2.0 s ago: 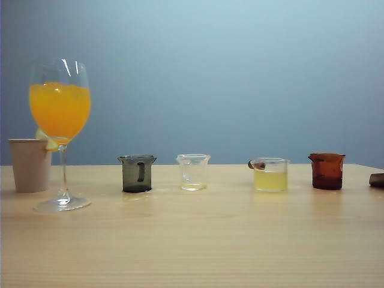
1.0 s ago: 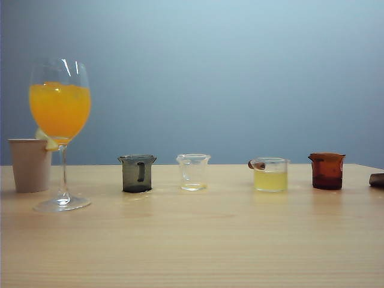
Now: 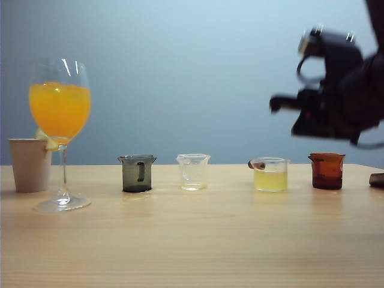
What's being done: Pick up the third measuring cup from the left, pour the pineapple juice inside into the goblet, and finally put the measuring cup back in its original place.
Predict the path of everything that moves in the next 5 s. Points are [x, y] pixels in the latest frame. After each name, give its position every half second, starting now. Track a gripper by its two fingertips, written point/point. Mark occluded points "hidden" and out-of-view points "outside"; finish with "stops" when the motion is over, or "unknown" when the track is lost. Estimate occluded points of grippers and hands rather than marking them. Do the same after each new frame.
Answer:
clear measuring cup with wooden handle: [269, 175] [269, 175] [269, 175] [269, 175] [269, 175] [270, 175] [272, 175] [273, 175] [264, 161] [255, 127] [214, 98]
robot's left gripper: outside outside outside [49, 13]/[49, 13] [48, 17]/[48, 17] [45, 24]/[45, 24] [45, 24]/[45, 24] [45, 24]/[45, 24] [45, 24]/[45, 24] [43, 14]/[43, 14] [36, 6]/[36, 6]
robot's right gripper: [292, 134]/[294, 134] [283, 168]/[286, 168] [281, 173]/[286, 173] [255, 172]/[300, 173] [245, 181]/[290, 181] [253, 174]/[296, 175] [248, 175]/[291, 175] [256, 182]/[285, 182] [245, 168]/[273, 168] [234, 132]/[260, 133] [198, 106]/[224, 109]

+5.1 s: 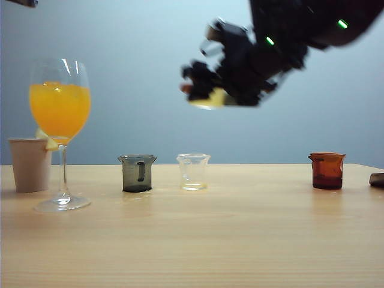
clear measuring cup with wooden handle: [208, 93] [157, 47] [130, 55] [110, 57] [96, 56] [88, 55] [83, 55] [86, 49] [84, 38] [76, 32] [75, 33]
robot's left gripper: [34, 3]/[34, 3] [15, 7]/[15, 7] [6, 20]/[7, 20] [18, 25]/[18, 25] stops
robot's right gripper: [187, 96]/[213, 101] [138, 49]/[165, 57] [110, 64]/[137, 69] [86, 64]/[114, 65] [82, 67]/[108, 62] [83, 72]/[104, 58] [82, 72]/[98, 53] [85, 69]/[99, 48] [84, 59]/[97, 36] [79, 56]/[89, 29] [77, 57]/[84, 28]

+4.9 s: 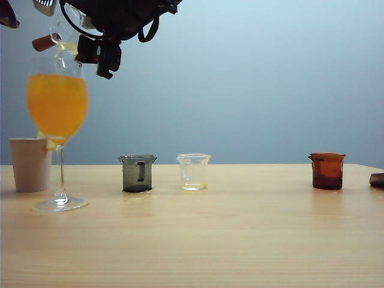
clear measuring cup with wooden handle: [74, 33] [75, 34] [80, 34] [120, 28] [196, 49] [241, 93] [258, 141] [252, 152] [250, 164] [250, 172] [248, 173]
robot's left gripper: [17, 28]/[17, 28] [17, 28]/[17, 28] [17, 28]/[17, 28] [26, 18]/[26, 18] [48, 1]/[48, 1] [131, 3]/[131, 3] [137, 4]/[137, 4] [135, 13]/[135, 13] [132, 19]/[132, 19] stops
robot's right gripper: [76, 57]/[83, 27] [79, 58]/[83, 27] [78, 58]/[83, 27] [99, 43]/[123, 33] [193, 55]/[219, 56] [242, 103]/[270, 104] [243, 147]/[271, 147] [236, 159]/[262, 159] [237, 179]/[264, 178] [236, 180]/[262, 179] [232, 181]/[262, 181]

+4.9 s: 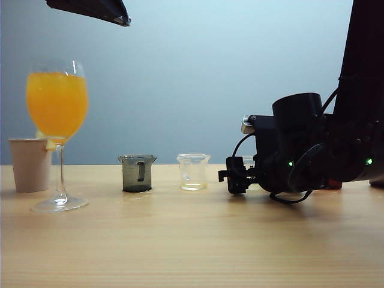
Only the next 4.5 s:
robot's left gripper: [131, 22]/[131, 22] [131, 22]/[131, 22] [131, 22]/[131, 22] outside outside [65, 62]/[65, 62] [64, 144]/[64, 144] [60, 167]/[60, 167] [22, 132]/[22, 132] outside
robot's right gripper: [232, 180]/[262, 180] [228, 181]/[266, 181] [234, 185]/[273, 184] [272, 177]/[273, 177] [290, 102]/[292, 102] [320, 141]/[322, 141] [345, 152]/[347, 152] [353, 146]/[358, 147] [379, 98]/outside outside

